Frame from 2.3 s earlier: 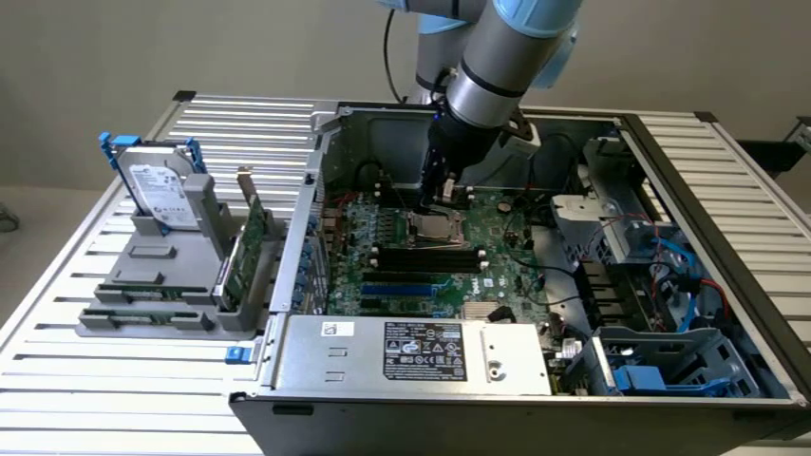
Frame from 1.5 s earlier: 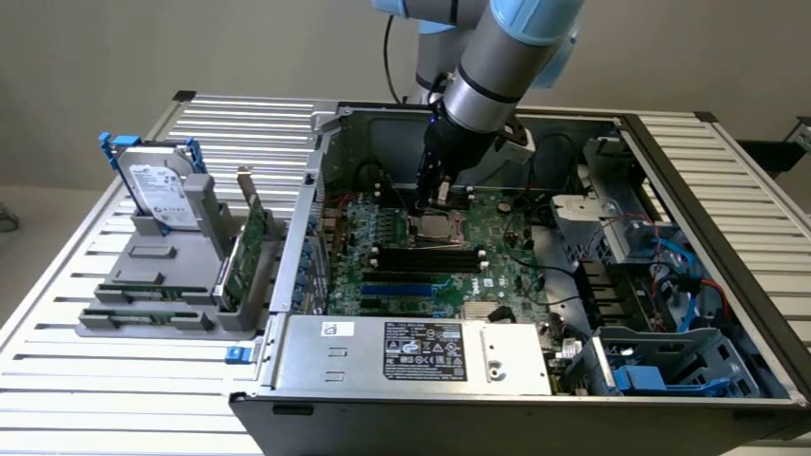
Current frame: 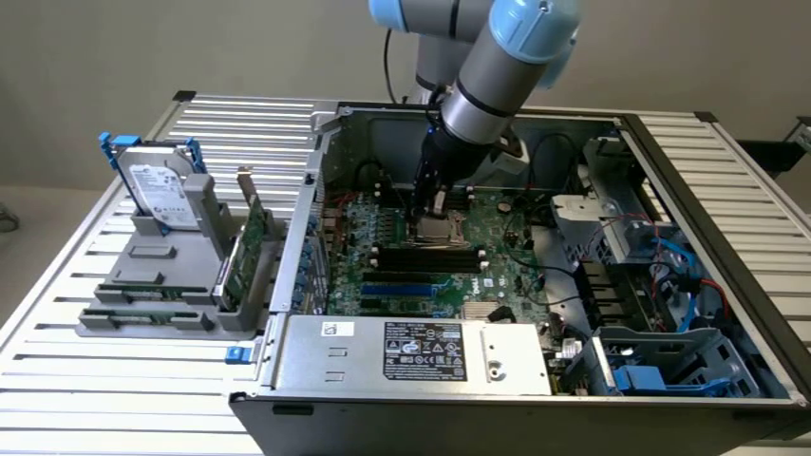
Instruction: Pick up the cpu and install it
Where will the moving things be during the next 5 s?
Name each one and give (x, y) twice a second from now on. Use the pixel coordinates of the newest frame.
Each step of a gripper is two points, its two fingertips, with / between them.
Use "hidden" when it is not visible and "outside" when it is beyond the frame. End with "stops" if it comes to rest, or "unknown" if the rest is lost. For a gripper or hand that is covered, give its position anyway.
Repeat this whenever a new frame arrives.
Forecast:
gripper: (411, 220)/(411, 220) (411, 222)/(411, 222) (411, 222)/(411, 222) (411, 223)/(411, 223) (411, 224)/(411, 224) (411, 224)/(411, 224) (410, 222)/(410, 222) (408, 218)/(408, 218) (396, 216)/(396, 216) (386, 212)/(386, 212) (378, 208)/(378, 208)

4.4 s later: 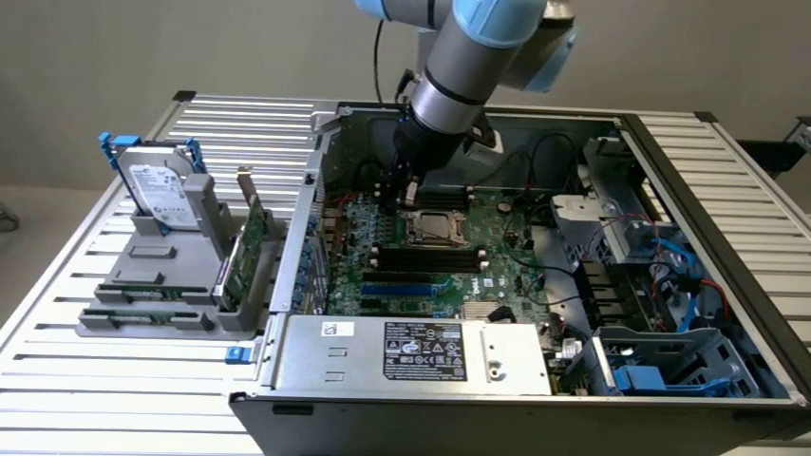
gripper: (388, 213)/(388, 213) (379, 209)/(379, 208) (378, 206)/(378, 205) (379, 204)/(379, 203) (374, 201)/(374, 201) stops

